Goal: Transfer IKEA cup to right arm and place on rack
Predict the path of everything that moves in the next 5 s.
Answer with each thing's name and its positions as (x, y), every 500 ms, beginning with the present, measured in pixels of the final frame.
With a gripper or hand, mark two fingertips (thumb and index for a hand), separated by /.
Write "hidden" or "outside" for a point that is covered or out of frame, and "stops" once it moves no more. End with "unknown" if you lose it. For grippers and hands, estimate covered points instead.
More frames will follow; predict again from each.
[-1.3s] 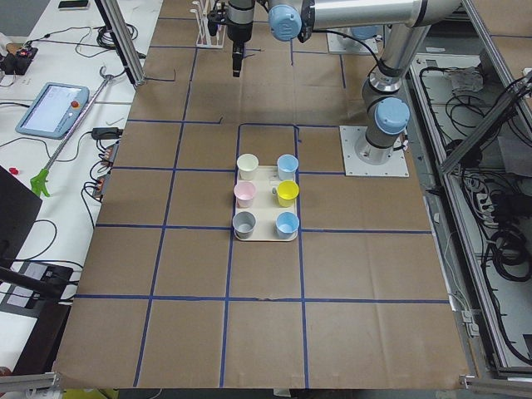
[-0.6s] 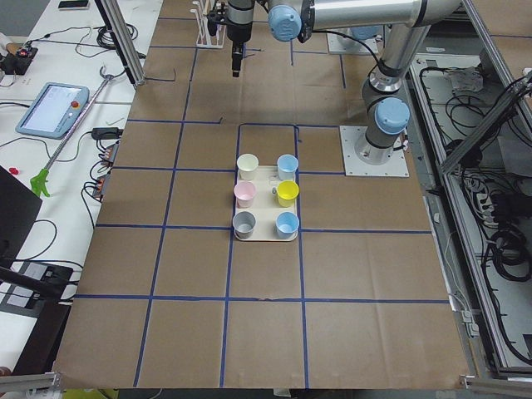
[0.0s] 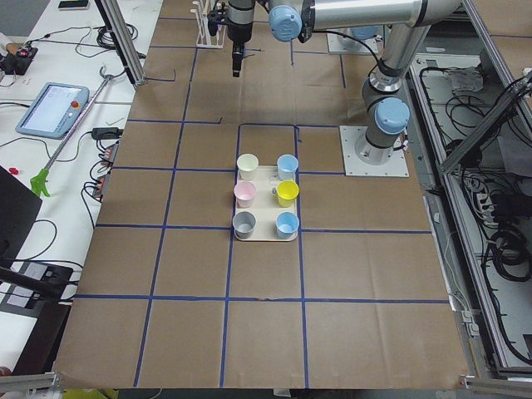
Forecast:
cream cup: (248, 166) (248, 166) (248, 166) (248, 166) (248, 166) (248, 166) (248, 166) (247, 167) (247, 168) (247, 169) (242, 155)
robot's left gripper: (236, 77)/(238, 61) (238, 80)/(240, 63) (245, 107)/(246, 88) (248, 131)/(249, 112) (245, 147)/(246, 128) (244, 162)/(245, 143) (250, 165)/(250, 146) (251, 165)/(251, 147) (253, 166)/(254, 160) (250, 162)/(250, 161) (239, 142)/(239, 141)

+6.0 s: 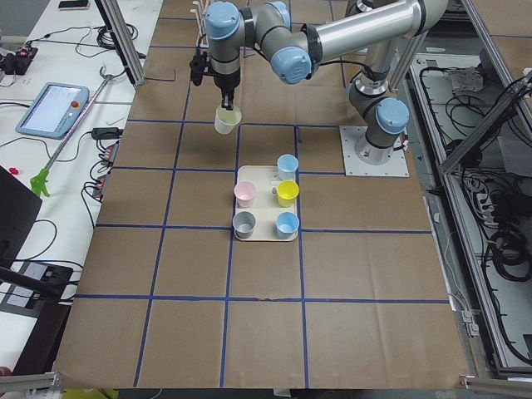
cream cup: (227, 120) (205, 95) (183, 70) (185, 58) (195, 52) (206, 45) (210, 42) stops
robot's left gripper: (226, 107)/(226, 107) (195, 79)/(195, 78) (188, 59)/(189, 59) (201, 52)/(201, 52) (210, 44)/(211, 44) (221, 42)/(221, 42) stops
robot's right gripper: outside outside outside (226, 1)/(239, 18) (221, 13)/(234, 30) (214, 20)/(227, 36) (209, 25)/(223, 40) (208, 27)/(221, 42) (204, 32)/(218, 47) stops

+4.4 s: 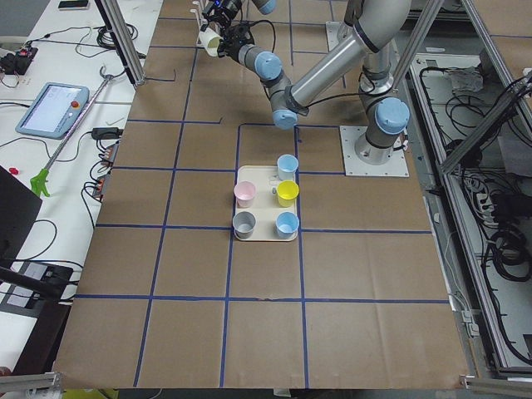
cream cup: (210, 42) (210, 42) (210, 42) (206, 36) (201, 28) (196, 20) (191, 12) (186, 3) (186, 1) (189, 4) (192, 7)
robot's left gripper: (221, 42)/(222, 42) (221, 42)/(222, 42) (220, 42)/(221, 41) (216, 45)/(225, 40) (211, 46)/(230, 36) (207, 51)/(226, 39) (193, 65)/(210, 50) (172, 84)/(183, 65) (188, 94)/(191, 75) (226, 87)/(226, 68) (255, 76)/(252, 58)
robot's right gripper: (204, 33)/(217, 48) (204, 36)/(215, 47) (204, 36)/(215, 47) (204, 36)/(215, 47) (200, 30)/(210, 42) (188, 11)/(195, 21) outside outside outside (187, 2)/outside (189, 7)/(190, 1)

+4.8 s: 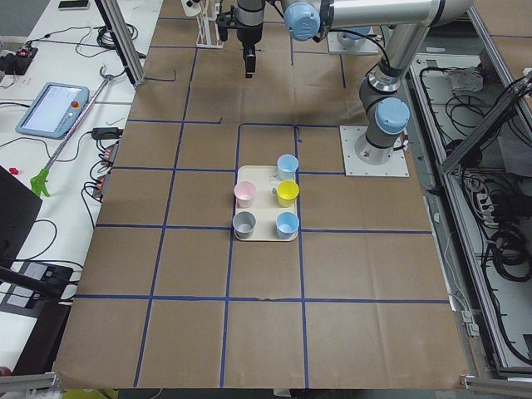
cream cup: (191, 5) (192, 9) (193, 14) (194, 18) stops
light blue cup: (288, 167) (288, 167) (288, 167) (288, 167) (288, 167) (288, 167) (288, 167) (288, 167) (289, 167) (288, 168) (273, 155)
black phone: (73, 4) (73, 4) (73, 4) (73, 4) (73, 4) (72, 4) (71, 4) (50, 9) hidden hidden hidden
human hand: outside outside outside outside outside outside (59, 9)/(60, 3) (39, 7)/(41, 13) (21, 11)/(19, 21) (8, 12)/(8, 22) (4, 13)/(6, 22)
robot's left gripper: (250, 78)/(247, 60) (258, 74)/(257, 58) (267, 84)/(267, 68) (287, 120)/(286, 102) (290, 139)/(289, 119) (283, 158)/(282, 139) (287, 165)/(286, 146) (290, 166)/(289, 149) (291, 160)/(291, 157) (291, 160)/(291, 159) (278, 148)/(278, 148)
robot's right gripper: (189, 6)/outside (189, 5)/outside outside outside outside/(194, 3) (187, 0)/(196, 9) stops

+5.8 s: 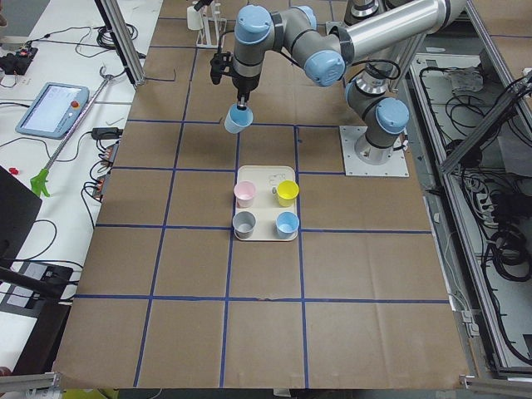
light blue cup: (238, 119) (209, 94) (180, 68) (177, 55) (183, 46) (190, 41) (194, 38) stops
human hand: (3, 15)/(5, 23) (10, 16)/(15, 18) (17, 18)/(24, 13) outside outside outside outside outside outside outside outside
robot's left gripper: (241, 109)/(241, 108) (205, 85)/(206, 84) (186, 63)/(187, 62) (186, 43)/(187, 42) (194, 43)/(195, 43) (203, 40)/(204, 39) stops
robot's right gripper: outside/(196, 10) outside/(195, 10) outside/(195, 9) outside/(196, 8) outside/(198, 10) outside/(204, 15) outside/(207, 19) (200, 9)/(212, 28) (201, 18)/(212, 36) (196, 25)/(208, 43) (191, 26)/(203, 44)

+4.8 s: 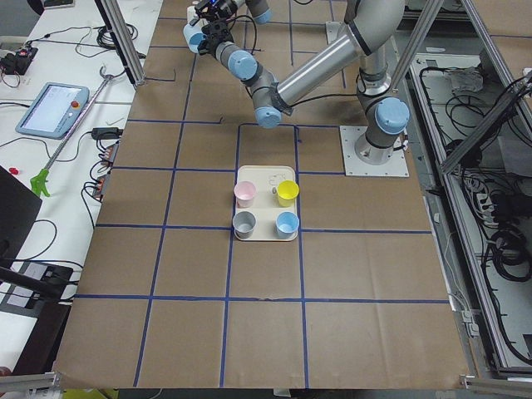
light blue cup: (194, 38) (194, 39) (195, 40) (195, 40) (195, 40) (195, 39) (193, 31) (189, 17) (186, 4) hidden hidden
robot's left gripper: (206, 38)/(207, 38) (206, 38)/(207, 37) (206, 38)/(207, 37) (205, 37)/(206, 37) (201, 38)/(208, 34) (197, 41)/(213, 32) (191, 45)/(212, 33) (182, 48)/(202, 35) (162, 50)/(180, 34) (154, 75)/(165, 56) (181, 91)/(186, 72)
robot's right gripper: (193, 27)/(204, 45) (190, 27)/(202, 45) (191, 32)/(200, 45) (192, 33)/(201, 45) (192, 32)/(200, 45) (191, 32)/(200, 45) (188, 27)/(196, 40) (180, 9)/(188, 23) outside/(189, 7) outside outside

